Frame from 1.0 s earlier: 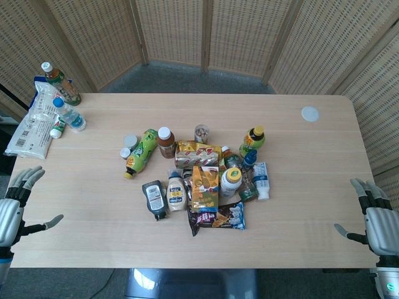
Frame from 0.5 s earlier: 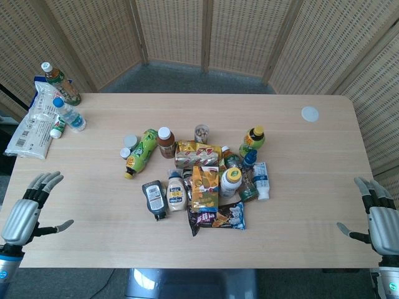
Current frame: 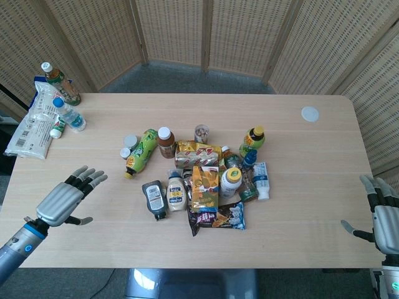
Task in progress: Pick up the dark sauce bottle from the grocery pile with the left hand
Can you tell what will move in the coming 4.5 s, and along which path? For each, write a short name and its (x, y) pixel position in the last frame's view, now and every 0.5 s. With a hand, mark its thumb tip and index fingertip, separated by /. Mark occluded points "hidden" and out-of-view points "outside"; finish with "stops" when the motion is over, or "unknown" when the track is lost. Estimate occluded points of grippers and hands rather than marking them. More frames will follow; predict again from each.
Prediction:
dark sauce bottle: (155, 199) (155, 199) (155, 199) (155, 199) (155, 200) (153, 199) (151, 189) (150, 179) (151, 169) (152, 159)
left robot hand: (92, 219)/(107, 177) (113, 221)/(143, 189) (137, 221)/(168, 194) (147, 218)/(176, 195) (147, 216)/(174, 197) (148, 211)/(169, 199) (144, 200)/(166, 186) (141, 191)/(163, 174) (139, 183)/(159, 163) (137, 174)/(156, 151)
right robot hand: (342, 221)/(361, 176) (344, 220)/(366, 174) (347, 219)/(370, 174) stops

